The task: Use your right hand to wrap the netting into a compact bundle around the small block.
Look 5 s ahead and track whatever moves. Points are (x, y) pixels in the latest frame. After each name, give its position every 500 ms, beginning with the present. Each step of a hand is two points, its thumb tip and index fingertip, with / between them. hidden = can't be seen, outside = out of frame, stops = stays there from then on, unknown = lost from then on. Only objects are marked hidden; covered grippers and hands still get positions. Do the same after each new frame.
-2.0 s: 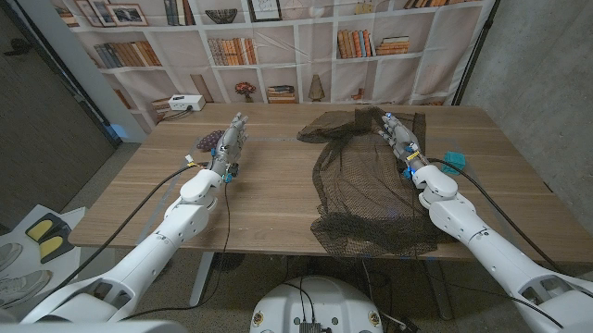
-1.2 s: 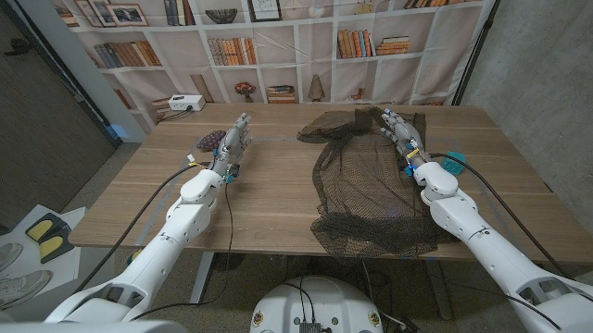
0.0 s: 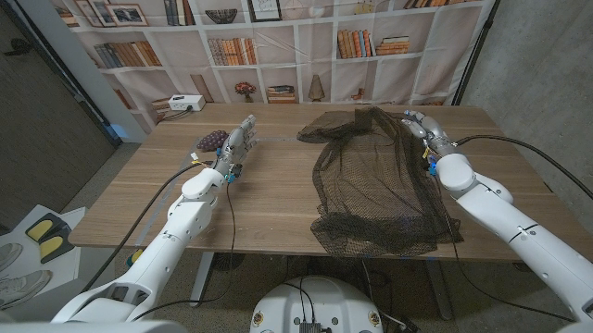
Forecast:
small teal block: hidden hidden hidden hidden (453, 163) (453, 163) hidden hidden hidden (429, 140) (417, 137)
right robot hand: (403, 121)/(405, 112) (413, 126)/(416, 116) (423, 132)/(427, 122) (430, 138)/(437, 129) (437, 144)/(447, 136) (438, 151)/(449, 145) (438, 157)/(449, 151) (437, 156)/(450, 151) (431, 155)/(442, 147) (422, 142)/(430, 133) (408, 136)/(415, 126)

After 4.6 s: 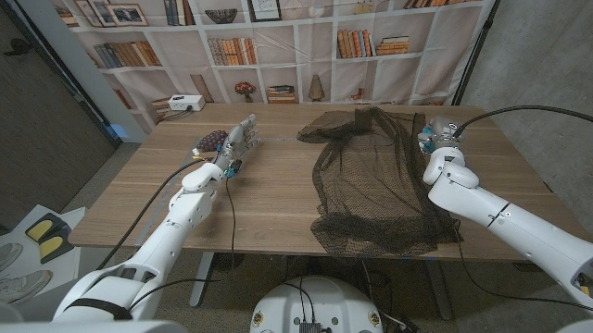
small teal block: (429, 140) (413, 137) (397, 133) (383, 137) (377, 144) (377, 151) (376, 156) stops
right robot hand: (420, 138)/(427, 129) (404, 135)/(411, 125) (389, 132)/(394, 121) (376, 136)/(380, 124) (369, 142)/(373, 132) (368, 149)/(373, 137) (368, 153)/(373, 141) (366, 155)/(372, 143) (365, 147)/(372, 137) (370, 133)/(377, 125) (373, 126)/(381, 117)

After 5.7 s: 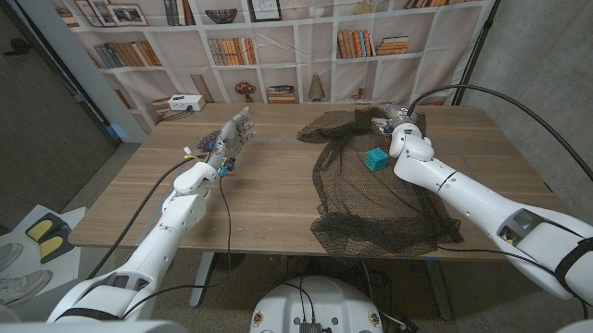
left robot hand: (234, 117)/(247, 107) (233, 117)/(247, 107) (233, 116)/(247, 106) (234, 116)/(248, 106) (235, 116)/(248, 105) (237, 116)/(250, 105) (238, 116)/(252, 105) (240, 115)/(255, 105) (242, 114)/(257, 104) stops
right robot hand: (372, 120)/(383, 108) (376, 124)/(387, 113) (379, 126)/(390, 117) (382, 128)/(391, 119) (385, 130)/(392, 121) (384, 130)/(389, 121) (386, 123)/(390, 111) (388, 115)/(390, 100) (386, 117)/(386, 105) (385, 124)/(383, 112) (382, 135)/(379, 123)

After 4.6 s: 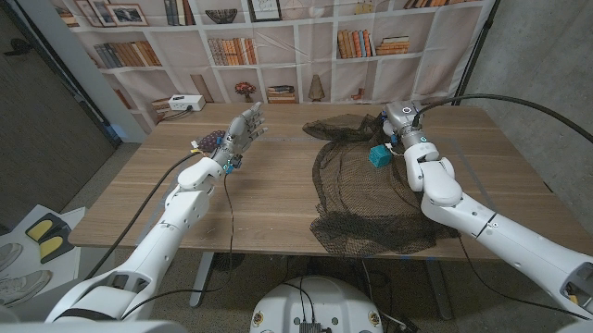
right robot hand: (385, 126)/(383, 114) (381, 137)/(378, 126) (373, 151)/(372, 138) (354, 172)/(362, 162) (353, 180)/(362, 169) (359, 182)/(367, 171) (363, 188)/(372, 174) (359, 207)/(367, 182) (355, 223)/(359, 192) (354, 230)/(354, 201) (354, 236)/(350, 210)

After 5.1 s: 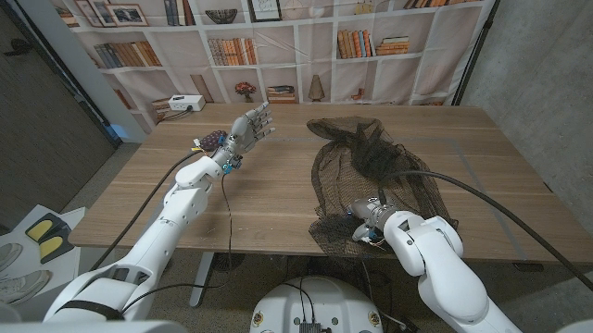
dark mesh netting: (374, 191) (379, 189) (378, 185) (371, 175) (369, 165) (367, 154) (367, 151) (368, 153) stops
right robot hand: (354, 238)/(348, 212) (357, 230)/(356, 215) (350, 214)/(354, 203) (354, 178)/(363, 169) (366, 149)/(376, 143) (372, 127)/(383, 121) (373, 121)/(382, 113) (377, 128)/(384, 116) (380, 134)/(386, 118) (384, 139)/(391, 112) (383, 129)/(393, 106)

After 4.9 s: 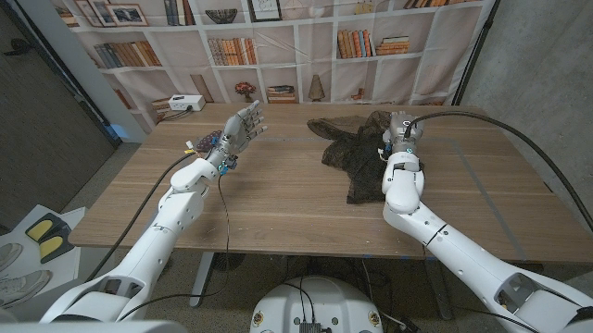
left robot hand: (239, 112)/(258, 102) (237, 112)/(256, 102) (232, 113)/(251, 102) (228, 114)/(246, 103) (225, 115)/(243, 104) (222, 116)/(240, 104) (220, 117)/(238, 104) (219, 117)/(237, 104) (217, 117)/(236, 104) (218, 117)/(237, 104) (222, 116)/(241, 104)
right robot hand: (385, 135)/(393, 113) (378, 107)/(393, 82) (361, 94)/(375, 75) (331, 99)/(343, 77) (316, 110)/(327, 90) (319, 121)/(328, 102) (325, 132)/(334, 114) (331, 135)/(337, 124) (331, 136)/(335, 124) (332, 130)/(337, 117) (339, 118)/(347, 107)

